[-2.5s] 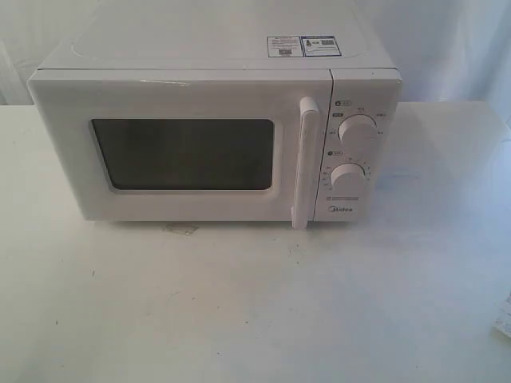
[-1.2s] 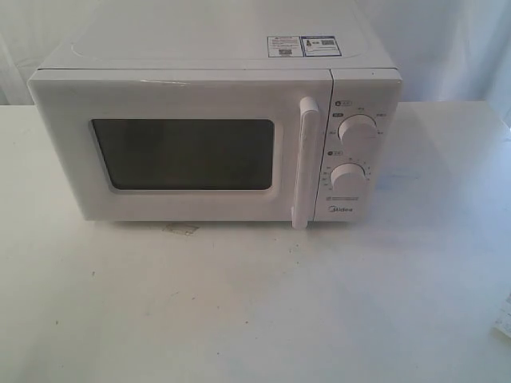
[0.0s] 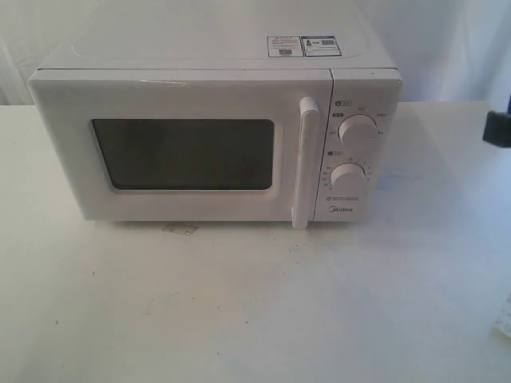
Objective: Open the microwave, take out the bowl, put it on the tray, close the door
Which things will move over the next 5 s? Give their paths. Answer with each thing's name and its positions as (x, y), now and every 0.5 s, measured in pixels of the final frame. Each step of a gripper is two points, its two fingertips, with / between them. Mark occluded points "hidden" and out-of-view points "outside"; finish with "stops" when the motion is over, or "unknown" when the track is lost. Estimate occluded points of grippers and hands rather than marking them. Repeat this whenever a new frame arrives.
white microwave door: (187, 148) (187, 148) (187, 148) (187, 148) (187, 148) (186, 148) (186, 148) (185, 147) (184, 150) (182, 156) (176, 176)
right gripper: (488, 116)/(484, 137) (333, 186)/(345, 211) (329, 133)/(354, 163) (321, 121)/(287, 156) (312, 140)/(275, 165) (317, 137)/(278, 179) (313, 139)/(275, 163) (307, 140)/(286, 144) (307, 147)/(288, 150) (314, 163)/(293, 174) (352, 227)/(338, 252)

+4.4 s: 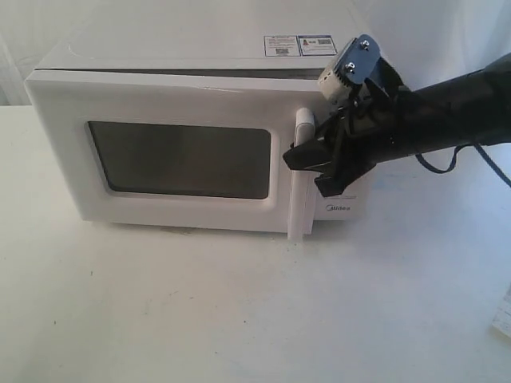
white microwave door: (184, 152) (177, 172) (148, 209) (99, 239) (67, 245) (49, 240) stops
right gripper: (307, 150)/(284, 158) (344, 214)/(329, 236) (331, 163)/(320, 170) (236, 221)/(259, 244) (142, 279)/(178, 330) (82, 312)/(129, 375) (151, 180)/(163, 330) (218, 154)/(191, 299) (217, 114)/(212, 262) (228, 101)/(216, 244) (237, 102)/(216, 226)

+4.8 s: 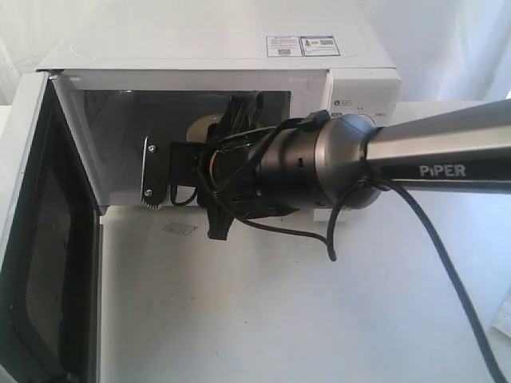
cream ceramic bowl: (227, 144) (227, 144) (227, 144) (235, 152) (268, 183) (292, 205) hidden (405, 260) stops
right gripper: (240, 99)/(217, 235) (231, 109)/(214, 209) (223, 120)/(211, 183) (224, 138)/(215, 173) (249, 179)/(238, 207) (292, 220)/(279, 241) (378, 258)/(366, 275) (378, 263)/(366, 279) (379, 265)/(365, 283) (366, 234)/(332, 269) (427, 216)/(391, 249)

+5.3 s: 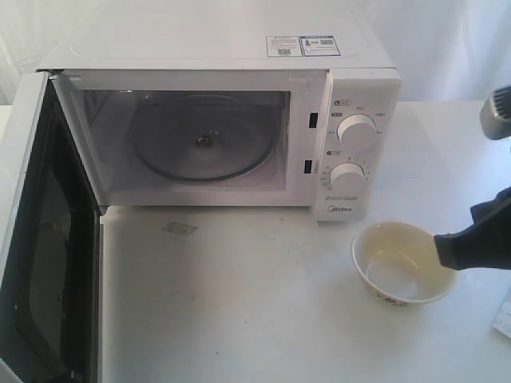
white microwave door: (48, 238) (48, 238) (48, 238) (48, 238) (51, 239) (185, 155) (156, 193) (147, 206) (167, 184) (174, 181) (181, 167)
right gripper: (472, 211)/(436, 241) (443, 262)/(412, 302) (451, 266)/(418, 306) (452, 267)/(418, 307) (456, 272)/(422, 312) (423, 239)/(398, 287) (443, 223)/(405, 264) (440, 203)/(399, 243) (402, 177)/(374, 226) (363, 157)/(344, 211) (330, 116)/(313, 172)
left gripper: outside outside outside outside outside (82, 89)/(81, 113) outside outside outside (125, 134)/(120, 150) (119, 112)/(134, 149)

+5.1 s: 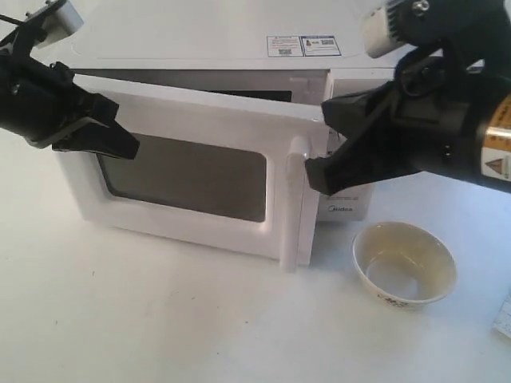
white microwave door: (182, 164) (185, 154) (186, 151) stops
right gripper: (323, 108)/(307, 164) (266, 99)/(248, 149) (259, 83)/(225, 132) (305, 107)/(275, 156) (377, 141)/(351, 190) (415, 147)/(397, 218) (461, 172)/(453, 276) (487, 188)/(486, 312) (485, 190)/(485, 314) outside outside

